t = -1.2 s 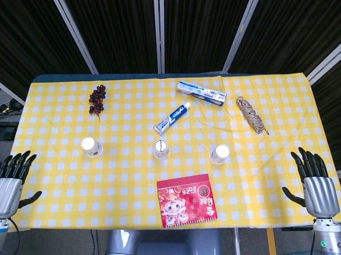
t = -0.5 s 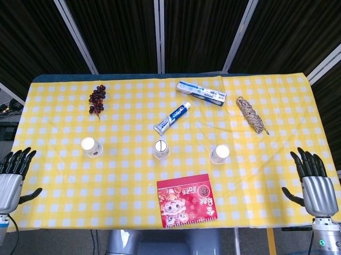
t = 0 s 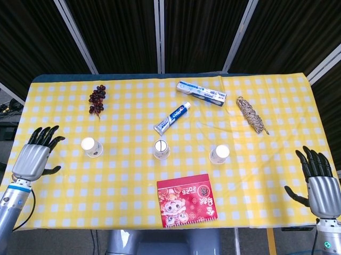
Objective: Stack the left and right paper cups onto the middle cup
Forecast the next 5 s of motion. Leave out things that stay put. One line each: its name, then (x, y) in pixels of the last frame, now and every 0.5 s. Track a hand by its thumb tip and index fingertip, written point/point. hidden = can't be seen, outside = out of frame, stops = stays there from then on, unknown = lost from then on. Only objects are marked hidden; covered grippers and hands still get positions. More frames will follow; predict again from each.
white paper cup: (92, 147) (92, 147) (92, 147) (95, 147) (103, 145) (134, 137) (157, 138) (160, 142) (161, 148) stops
left robot hand: (60, 167)/(65, 138) (74, 157)/(81, 131) (83, 153)/(89, 132) (88, 153)/(93, 135) (97, 151)/(102, 135) (127, 142)/(134, 126) (150, 142)/(158, 127) (153, 146)/(161, 132) (152, 152)/(166, 123) (124, 154)/(137, 120) (71, 178)/(72, 140)
right robot hand: (285, 186)/(296, 150) (287, 186)/(298, 150) (288, 186)/(300, 149) (289, 185)/(301, 149) (290, 185)/(303, 149) (295, 182)/(311, 147) (302, 180)/(320, 144) (303, 180)/(322, 144) (303, 180)/(322, 144) (298, 181)/(315, 145) (276, 177)/(281, 150)

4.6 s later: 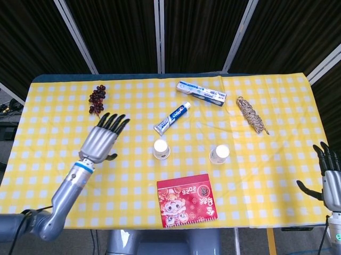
white paper cup: (220, 154) (220, 154) (220, 154) (220, 154) (220, 154) (215, 151) (192, 139) (167, 143) (162, 145) stops
left robot hand: (117, 155)/(129, 120) (59, 183)/(58, 146) (55, 185)/(51, 147) (52, 185)/(47, 147) (51, 185)/(46, 146) (50, 184)/(43, 145) (47, 182)/(38, 142) stops
right robot hand: (297, 181)/(313, 146) (271, 176)/(273, 151) (235, 165)/(234, 141) (218, 163)/(216, 140) (220, 162)/(218, 144) (219, 157)/(216, 142) (197, 145)/(193, 129) (172, 150)/(166, 133) (167, 151)/(160, 135) (167, 152)/(159, 128) (187, 154)/(180, 123)

